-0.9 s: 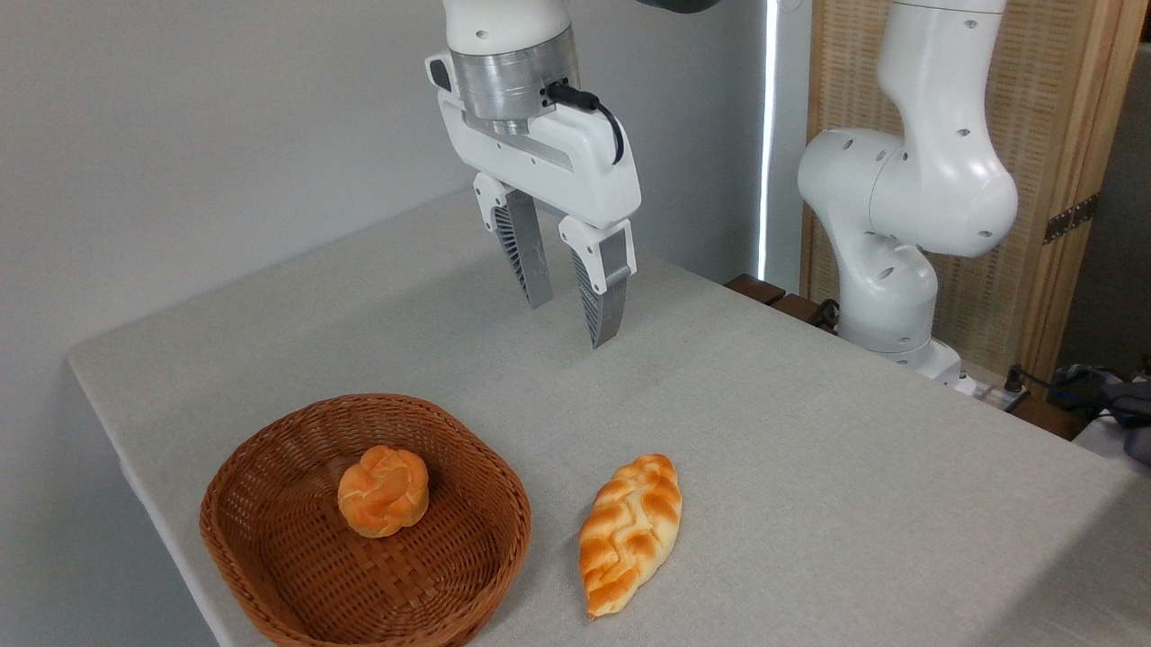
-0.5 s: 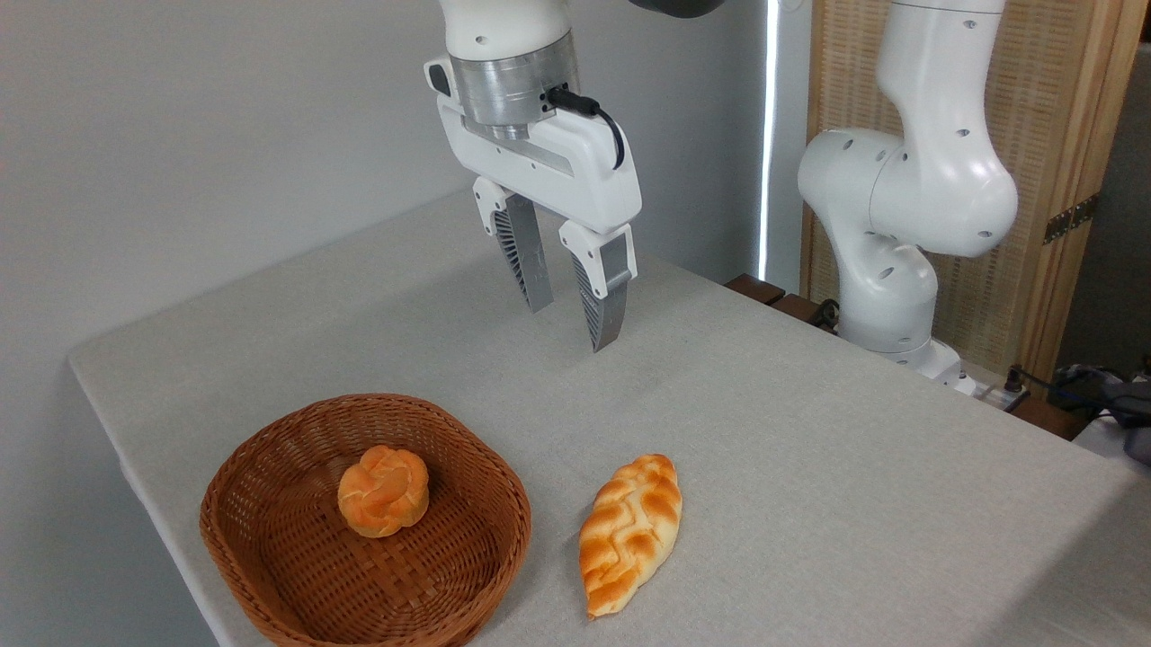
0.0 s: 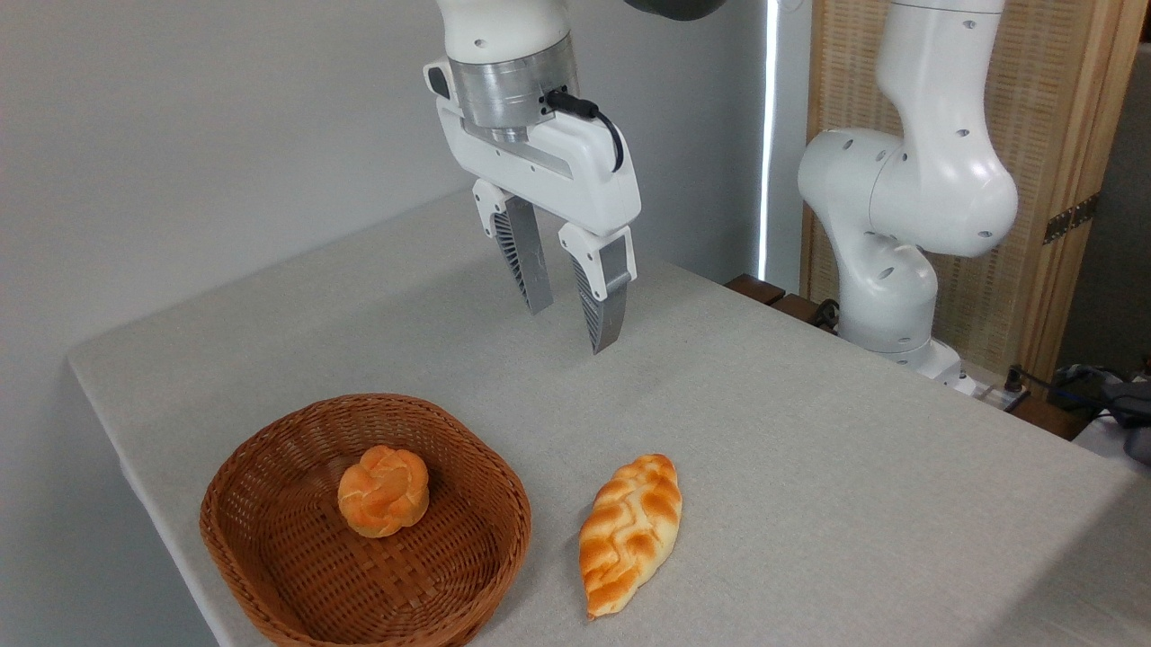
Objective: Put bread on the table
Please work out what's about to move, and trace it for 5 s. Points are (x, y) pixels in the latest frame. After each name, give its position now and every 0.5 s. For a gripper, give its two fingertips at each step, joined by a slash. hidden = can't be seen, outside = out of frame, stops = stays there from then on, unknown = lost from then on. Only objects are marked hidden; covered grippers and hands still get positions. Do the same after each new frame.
robot gripper: (538, 313)/(599, 352) (534, 316)/(595, 356) (469, 327)/(538, 365) (420, 355)/(485, 393) (383, 395)/(437, 435) (346, 436)/(389, 477) (348, 445)/(388, 485) (352, 441)/(393, 481) (354, 460)/(395, 499) (355, 470)/(391, 509) (358, 473)/(382, 507)

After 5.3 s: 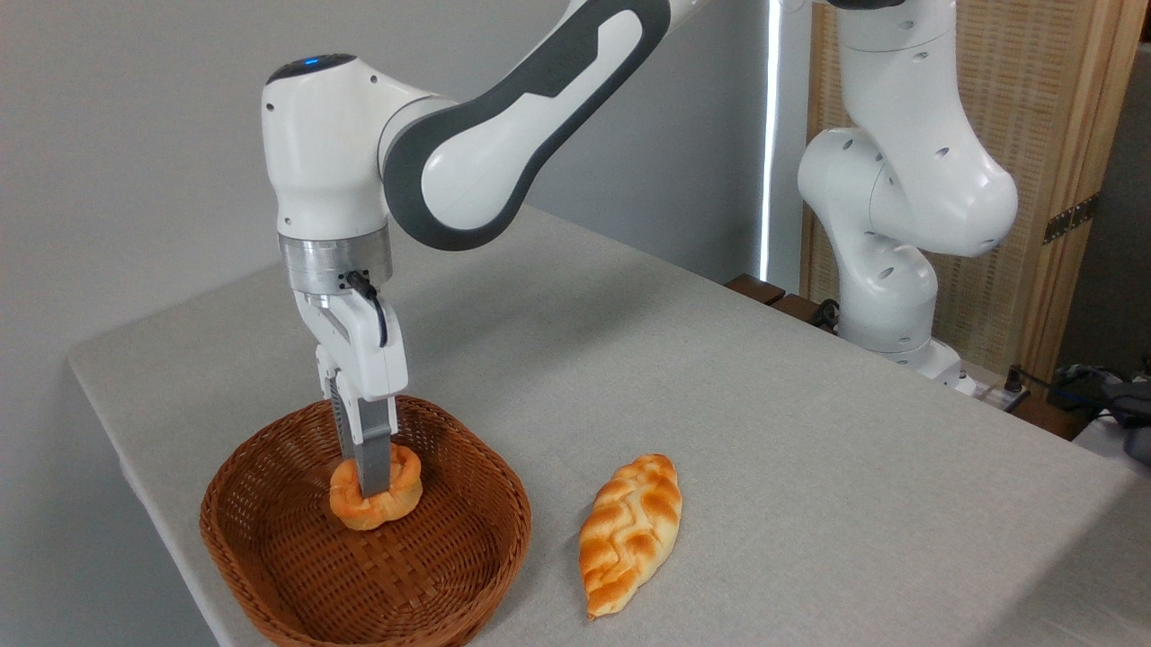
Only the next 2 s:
round bread roll: (376, 485) (415, 412) (516, 356) (527, 391) (534, 412)
robot gripper: (362, 473)/(376, 496) (399, 399)/(419, 417) (493, 347)/(520, 363) (502, 375)/(535, 399) (507, 392)/(545, 421)

